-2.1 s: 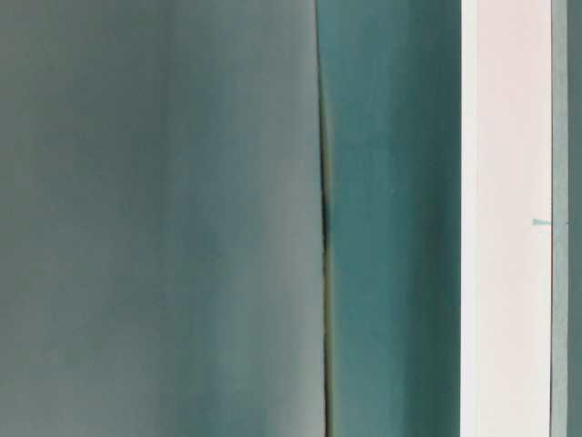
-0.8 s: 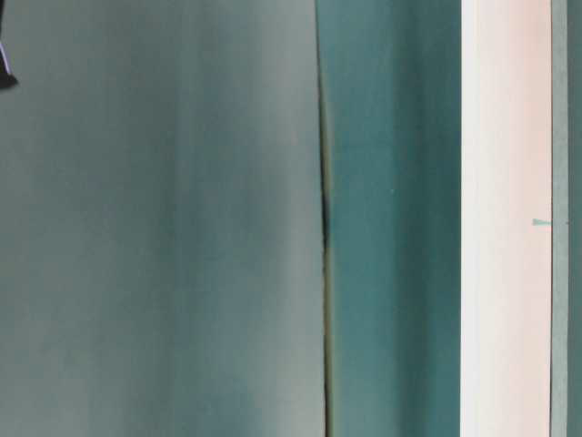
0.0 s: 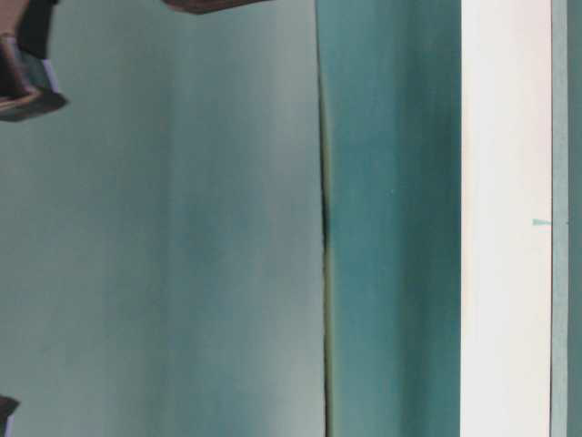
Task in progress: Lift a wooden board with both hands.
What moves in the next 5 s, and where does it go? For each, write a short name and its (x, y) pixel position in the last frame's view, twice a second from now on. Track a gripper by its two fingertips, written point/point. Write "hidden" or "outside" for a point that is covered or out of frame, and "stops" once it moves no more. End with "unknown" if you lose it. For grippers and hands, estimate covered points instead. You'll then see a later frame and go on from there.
white wooden board: (506, 220) (506, 220) (506, 220) (506, 220) (505, 220) (495, 221) (477, 222) (459, 224) (357, 226) (232, 223) (112, 218)

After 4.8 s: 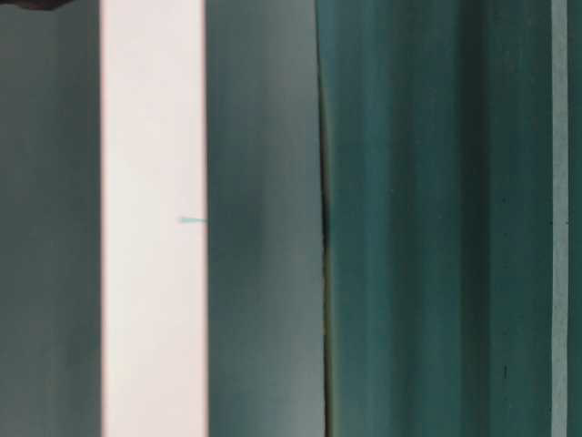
white wooden board: (154, 218) (51, 217) hidden hidden hidden hidden hidden (56, 218) (205, 218) (330, 218) (414, 221)
right gripper: outside outside outside outside outside outside outside outside outside (344, 4)/(355, 0) (408, 8)/(420, 1)

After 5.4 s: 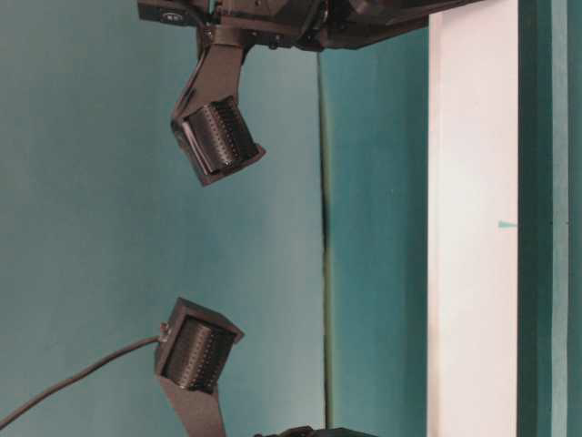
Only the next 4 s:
white wooden board: (473, 223) (492, 221) (502, 221) stops
right gripper: (468, 13)/(482, 2) (489, 11)/(501, 1) (499, 12)/(512, 2) (500, 13)/(513, 2) (497, 18)/(523, 2) (462, 26)/(508, 1) (357, 23)/(405, 2) (188, 3)/(227, 0) outside

